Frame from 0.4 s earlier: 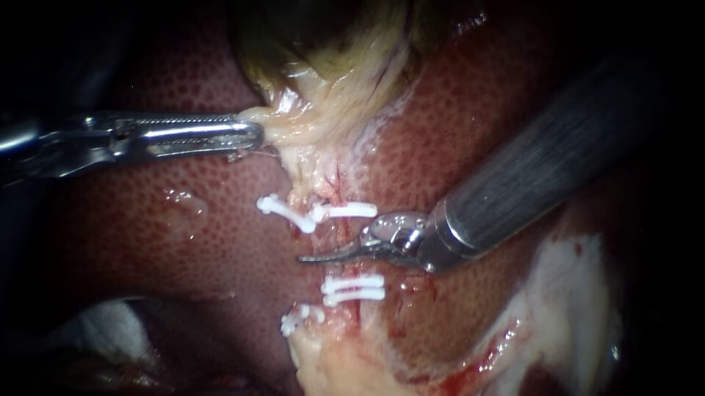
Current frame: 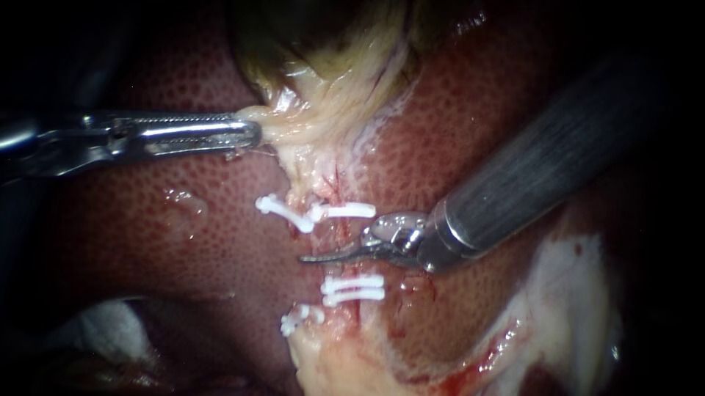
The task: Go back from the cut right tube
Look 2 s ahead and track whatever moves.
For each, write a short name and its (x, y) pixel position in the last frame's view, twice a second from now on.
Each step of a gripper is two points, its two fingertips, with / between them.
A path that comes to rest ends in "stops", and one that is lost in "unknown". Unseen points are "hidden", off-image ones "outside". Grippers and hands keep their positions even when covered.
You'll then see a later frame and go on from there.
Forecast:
left gripper: (260, 126)/(260, 139) (256, 124)/(256, 136) (251, 119)/(251, 131) (248, 117)/(248, 129) (260, 125)/(260, 137)
right gripper: (300, 260)/(303, 259) (307, 283)/(319, 272) (349, 302)/(339, 270) (424, 261)/(413, 213) (443, 246)/(433, 195)

